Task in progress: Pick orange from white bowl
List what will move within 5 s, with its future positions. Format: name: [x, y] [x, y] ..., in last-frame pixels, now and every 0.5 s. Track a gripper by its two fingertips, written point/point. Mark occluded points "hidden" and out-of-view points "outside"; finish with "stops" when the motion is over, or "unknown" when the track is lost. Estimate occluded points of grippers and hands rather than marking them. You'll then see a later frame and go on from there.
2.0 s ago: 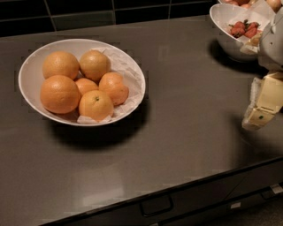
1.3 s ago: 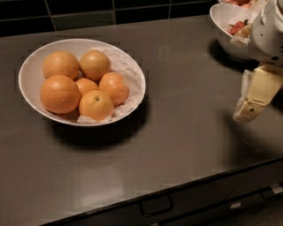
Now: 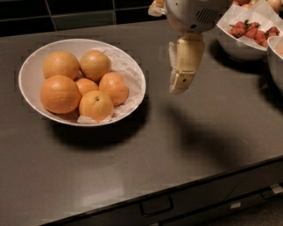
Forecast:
robot gripper: [149, 13]/[174, 92] [120, 10]/[160, 86] [108, 10]/[153, 83] [89, 4]/[142, 74] [60, 2]/[122, 65] [43, 3]/[108, 66] [35, 5]/[102, 69] [31, 12]/[97, 74] [28, 19]/[93, 79] [25, 25]/[89, 83] [23, 26]/[90, 84]

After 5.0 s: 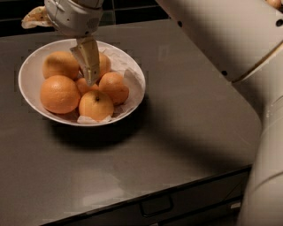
robot gripper: [23, 26]/[90, 84] [21, 30]/[86, 87] [17, 43]/[74, 94] [15, 47]/[71, 97] [12, 52]/[67, 99] [12, 55]/[67, 103] [15, 60]/[69, 109] [17, 63]/[70, 110] [19, 66]/[69, 109] [19, 67]/[69, 109] [21, 69]/[70, 110]

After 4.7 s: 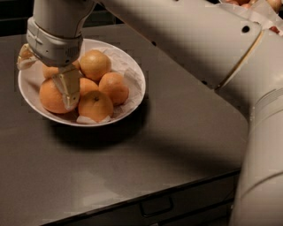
large orange: [59, 95] [59, 95] [59, 95] [59, 95] [59, 95] [60, 95] [61, 95] [61, 95] [61, 93] [59, 92] [53, 83]
robot gripper: [19, 68]/[69, 109] [21, 70]/[70, 110] [23, 72]/[71, 111] [23, 73]/[70, 111] [26, 72]/[73, 112] [29, 77]/[73, 113] [33, 82]/[74, 114] [36, 86]/[74, 114] [38, 86]/[72, 113] [38, 85]/[71, 111] [29, 77]/[66, 104]

